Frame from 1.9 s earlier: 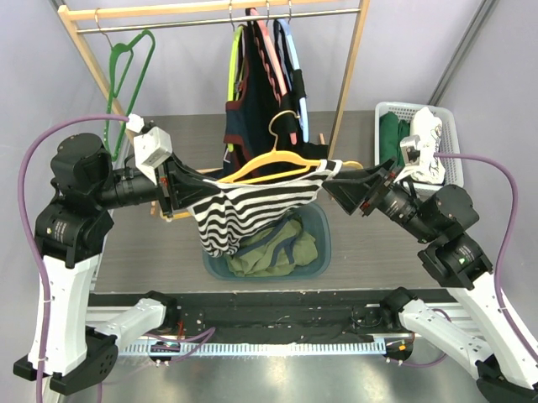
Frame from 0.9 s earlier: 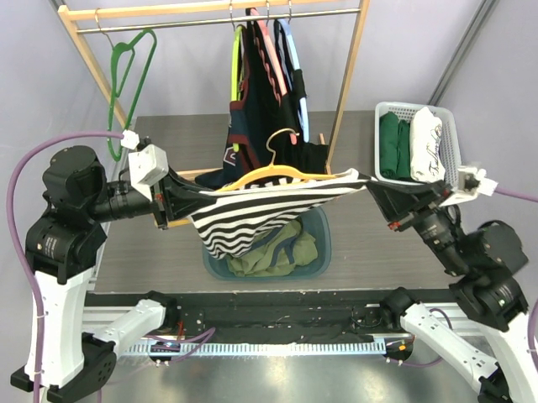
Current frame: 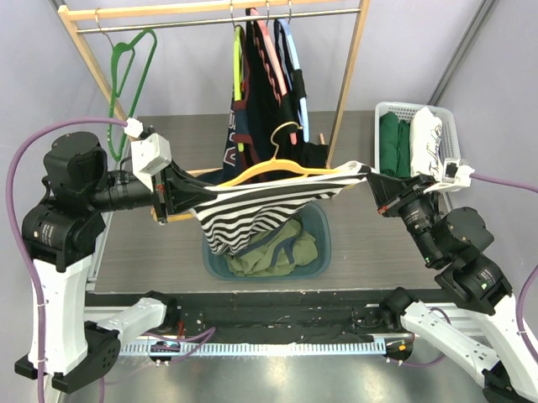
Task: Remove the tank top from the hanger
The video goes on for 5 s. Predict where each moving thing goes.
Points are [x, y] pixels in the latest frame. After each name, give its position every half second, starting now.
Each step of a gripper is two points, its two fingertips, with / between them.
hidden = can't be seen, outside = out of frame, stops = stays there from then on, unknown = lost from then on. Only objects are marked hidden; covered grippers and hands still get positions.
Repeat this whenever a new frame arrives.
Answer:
black and white striped tank top: [261, 205] [260, 206] [258, 205] [232, 183] [244, 209] [252, 226] [254, 235] [254, 236] [256, 245] [257, 260] [257, 265]
orange plastic hanger: [266, 181] [263, 178] [260, 174] [238, 143] [249, 165] [265, 186] [271, 194] [271, 197] [269, 222] [264, 266] [262, 283]
robot's left gripper: [214, 191]/[214, 193] [210, 189]/[211, 191] [209, 182]/[209, 184] [172, 171]/[173, 174] [192, 183]/[192, 185] [210, 183]/[210, 185] [215, 195]/[215, 197] [215, 196]/[215, 199] [216, 191]/[216, 205] [226, 184]/[226, 203] [237, 243]/[237, 254]
robot's right gripper: [373, 172]/[373, 172] [367, 173]/[367, 173] [366, 183]/[366, 183] [408, 204]/[408, 204] [391, 189]/[405, 192] [355, 159]/[377, 143] [316, 179]/[326, 153] [318, 197]/[321, 168] [300, 188]/[300, 176] [300, 184]/[300, 183] [296, 218]/[301, 203]

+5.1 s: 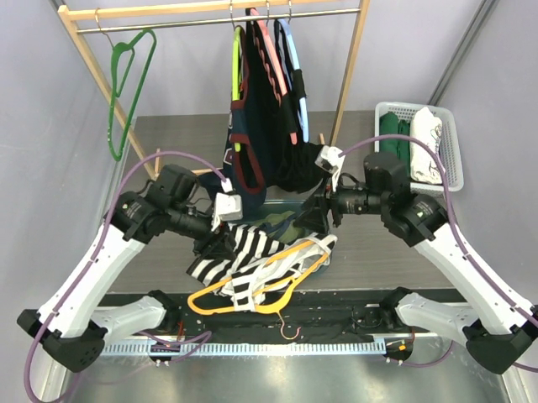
black and white striped tank top: [257, 265] [257, 266] [256, 266] [251, 263] [248, 257] [257, 234] [264, 217] [262, 217] [260, 218] [257, 230] [257, 241]
orange plastic hanger: [262, 283] [262, 283] [262, 283] [259, 283] [257, 272] [268, 219] [279, 176] [279, 177] [276, 179] [274, 197] [272, 214]
robot's left gripper: [236, 247]/[236, 258] [246, 252]/[246, 257] [259, 239]/[259, 243] [264, 223]/[264, 227] [259, 217]/[259, 221] [253, 174]/[254, 205] [241, 219]/[233, 246] [259, 197]/[252, 226] [256, 202]/[252, 223] [258, 186]/[257, 197] [250, 156]/[250, 164]
robot's right gripper: [295, 223]/[302, 207] [296, 262]/[305, 252] [302, 286]/[310, 284] [293, 289]/[299, 288] [284, 277]/[284, 277] [277, 215]/[278, 215] [285, 184]/[286, 185] [278, 195]/[278, 196] [275, 192]/[275, 193] [265, 191]/[271, 204] [318, 208]/[334, 205]

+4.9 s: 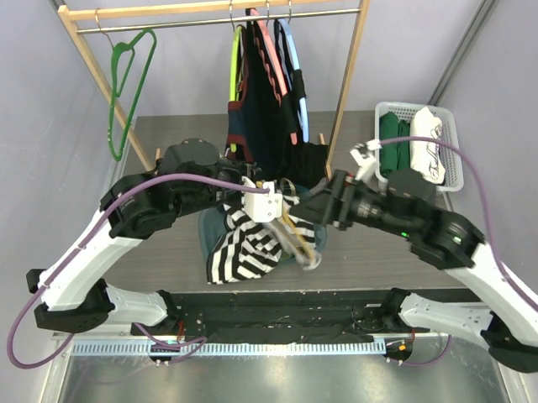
orange plastic hanger: [274, 213] [267, 217] [267, 217] [267, 217] [267, 217] [267, 217] [266, 218] [264, 217] [268, 210] [269, 208] [278, 210]
robot's left gripper: [254, 165]/[254, 175] [243, 194]/[243, 203] [258, 207]/[257, 217] [260, 201]/[260, 211] [262, 200]/[261, 210] [262, 199]/[261, 210] [262, 199]/[261, 210] [262, 199]/[261, 210] [263, 181]/[265, 222] [263, 171]/[268, 214] [264, 168]/[268, 211]
robot's right gripper: [290, 209]/[305, 211] [319, 212]/[340, 206] [298, 233]/[309, 228] [289, 229]/[297, 225] [282, 242]/[288, 238] [286, 227]/[293, 224] [287, 235]/[293, 232] [285, 237]/[285, 237] [295, 211]/[295, 211] [299, 219]/[299, 219] [307, 214]/[307, 214]

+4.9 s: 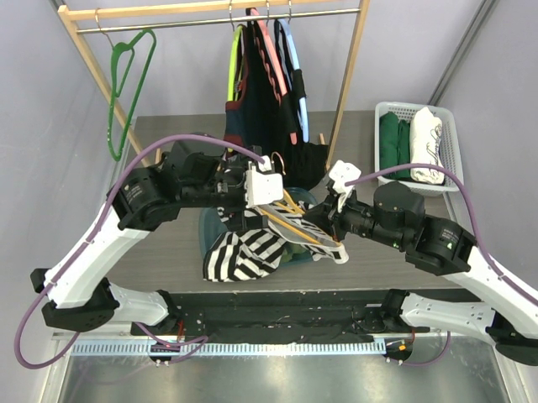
black and white striped tank top: [261, 241] [263, 241] [264, 240] [269, 235] [269, 225] stops
orange plastic hanger: [276, 208] [282, 213] [288, 216] [279, 199] [273, 184] [271, 175] stops
robot's left gripper: [264, 174]/[268, 217] [256, 158]/[261, 203] [277, 185]/[277, 195] [279, 195]/[278, 196] [263, 178]/[263, 179] [254, 175]/[254, 176] [254, 176]/[254, 177] [251, 176]/[251, 177] [251, 178]/[251, 179] stops
robot's right gripper: [305, 213]/[306, 213] [314, 217]/[314, 217] [319, 222]/[320, 222] [328, 207]/[335, 198] [378, 178]/[405, 176] [352, 198]/[376, 195] [342, 190]/[350, 188] [360, 186]/[367, 186] [324, 193]/[340, 190] [355, 189]/[356, 189] [367, 187]/[367, 188]

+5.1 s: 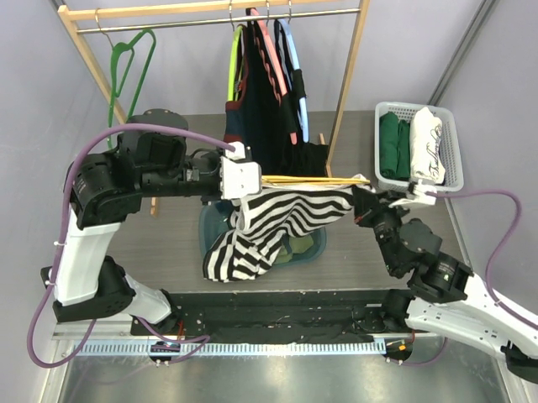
black and white striped tank top: [269, 223] [265, 208] [264, 216] [257, 231] [255, 236] [255, 237] [256, 231] [259, 226] [260, 223] [261, 222] [240, 199]
orange plastic hanger: [270, 179] [274, 132] [259, 158] [270, 175] [273, 187] [286, 202] [305, 196] [314, 190] [316, 191] [318, 192] [324, 198]
robot's left gripper: [253, 177]/[253, 179] [258, 133]/[259, 134] [248, 162]/[248, 163] [251, 177]/[251, 178] [263, 183]/[263, 184] [266, 183]/[264, 200] [232, 141]/[248, 184] [240, 143]/[263, 178] [248, 156]/[269, 187] [256, 169]/[257, 169] [206, 123]/[206, 123]
robot's right gripper: [354, 188]/[355, 188] [314, 182]/[337, 174] [312, 203]/[337, 178] [303, 194]/[326, 161] [294, 198]/[301, 179] [296, 196]/[296, 195] [318, 183]/[319, 183] [319, 181]/[319, 180] [316, 182]/[317, 182] [317, 185]/[318, 184] [336, 199]/[336, 199]

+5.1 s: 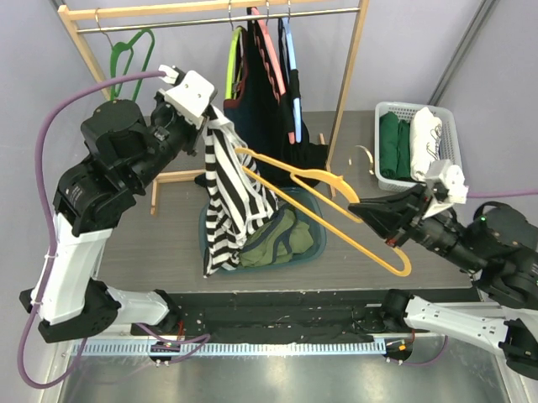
black and white striped tank top: [235, 193] [245, 196] [253, 231] [254, 238] stops
orange plastic hanger: [326, 199] [345, 198] [369, 188] [351, 195] [319, 215] [293, 240] [292, 235] [282, 227] [277, 224] [237, 213] [158, 147]
robot's left gripper: [206, 107]/[207, 107] [242, 103]/[242, 104] [252, 211]/[252, 211] [250, 209]/[253, 246] [209, 184]/[216, 236] [233, 219]/[232, 261] [236, 239]/[236, 241] [228, 230]/[228, 232] [224, 228]/[224, 230] [186, 242]/[187, 244] [103, 204]/[105, 206]
robot's right gripper: [347, 201]/[348, 200] [369, 200]/[370, 200] [396, 192]/[397, 192] [378, 189]/[379, 188] [309, 226]/[309, 226] [300, 233]/[300, 232] [310, 223]/[310, 222] [304, 214]/[304, 213] [300, 211]/[301, 208] [319, 209]/[332, 176] [375, 179]/[398, 154]

